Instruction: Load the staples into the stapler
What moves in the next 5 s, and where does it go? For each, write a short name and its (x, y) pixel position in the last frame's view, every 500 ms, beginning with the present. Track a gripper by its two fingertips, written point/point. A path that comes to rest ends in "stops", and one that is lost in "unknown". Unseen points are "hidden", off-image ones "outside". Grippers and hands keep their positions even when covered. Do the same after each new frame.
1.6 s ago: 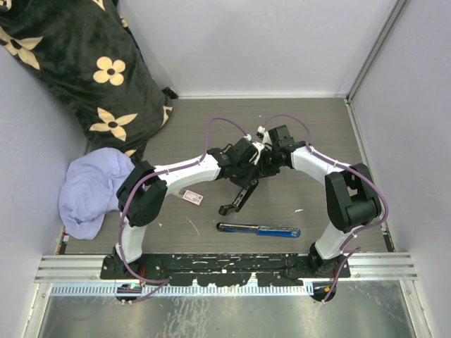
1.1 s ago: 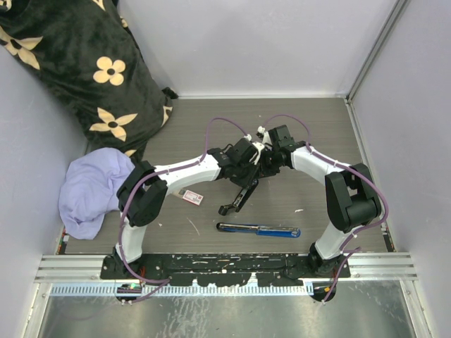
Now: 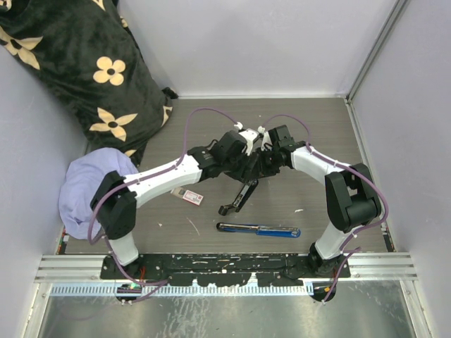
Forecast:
robot's left gripper: (239, 169)/(251, 176) (207, 185)/(224, 193) (218, 213)/(231, 223) (219, 213)/(226, 219) (223, 206)/(229, 211) (227, 201)/(232, 206) (240, 197)/(242, 199) (230, 197)/(240, 207) (231, 191)/(246, 201) (238, 195)/(246, 200) (242, 193)/(247, 196)
robot's right gripper: (253, 178)/(256, 178) (253, 178)/(255, 178) (253, 178)/(255, 178) (253, 178)/(256, 178) (251, 180)/(260, 179) (252, 178)/(266, 177) (253, 185)/(264, 185) (252, 185)/(262, 186) (252, 185)/(261, 186) (251, 185)/(261, 186) (256, 182)/(268, 184)

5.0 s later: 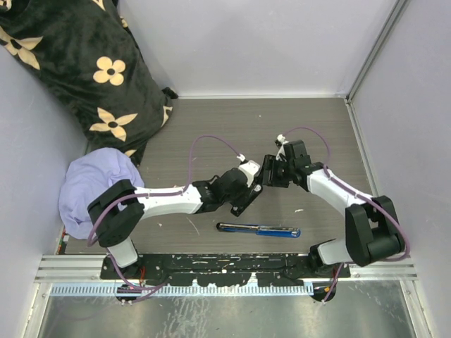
black stapler: (246, 199) (243, 186) (241, 176) stops
robot's left gripper: (242, 193)/(247, 196) (234, 185)/(238, 188) (238, 172)/(242, 175) (233, 174)/(244, 184) (233, 156)/(251, 171) (213, 159)/(233, 170) (216, 191)/(229, 207) (199, 181)/(217, 190) (152, 171)/(173, 166) (124, 168)/(151, 165) (124, 168)/(151, 166)
robot's right gripper: (256, 182)/(267, 184) (264, 176)/(276, 179) (266, 178)/(278, 181) (270, 177)/(282, 180) (270, 177)/(283, 181) (260, 170)/(274, 173) (258, 173)/(271, 175) (252, 200)/(265, 201) (212, 196)/(226, 189) (192, 197)/(203, 185) (185, 204)/(193, 189)

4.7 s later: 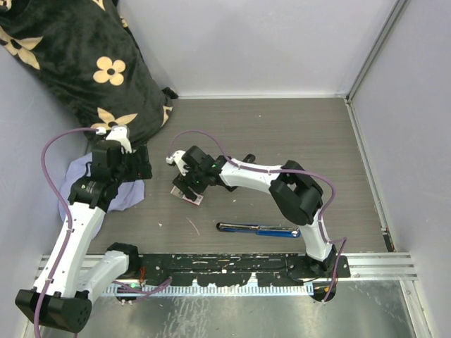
red and white staple box: (187, 195) (191, 197) (195, 200) (197, 201) hidden hidden (196, 196) (196, 195) (197, 192) stops
robot's left gripper: (123, 168)/(150, 166) (124, 169)/(151, 167) (123, 169)/(151, 167) (126, 170)/(153, 169) (125, 170)/(152, 169) (124, 170)/(151, 169) (124, 171)/(152, 169) (125, 171)/(152, 170) (134, 172)/(160, 172) (138, 171)/(163, 172) (138, 171)/(164, 172)
robot's right gripper: (187, 197)/(197, 183) (186, 206)/(193, 192) (188, 204)/(192, 193) (204, 212)/(210, 199) (199, 206)/(212, 189) (186, 234)/(199, 225) (192, 226)/(206, 218) (202, 204)/(216, 198) (200, 194)/(215, 187) (193, 192)/(202, 186) (191, 198)/(195, 194)

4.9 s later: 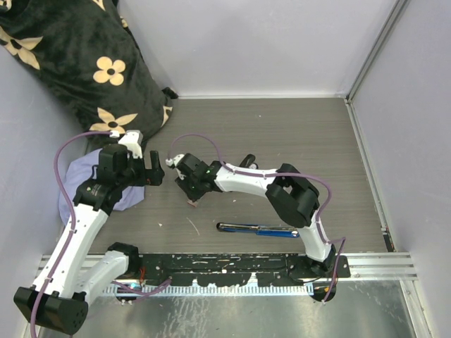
robot's right gripper: (190, 197)/(195, 193) (193, 197)/(196, 193) (194, 195)/(197, 192) (196, 196)/(199, 193) (197, 195)/(198, 194) (196, 184)/(197, 183) (219, 193)/(220, 192) (226, 193)/(227, 192) (225, 197)/(226, 196) (217, 203)/(222, 198) (212, 200)/(219, 193)

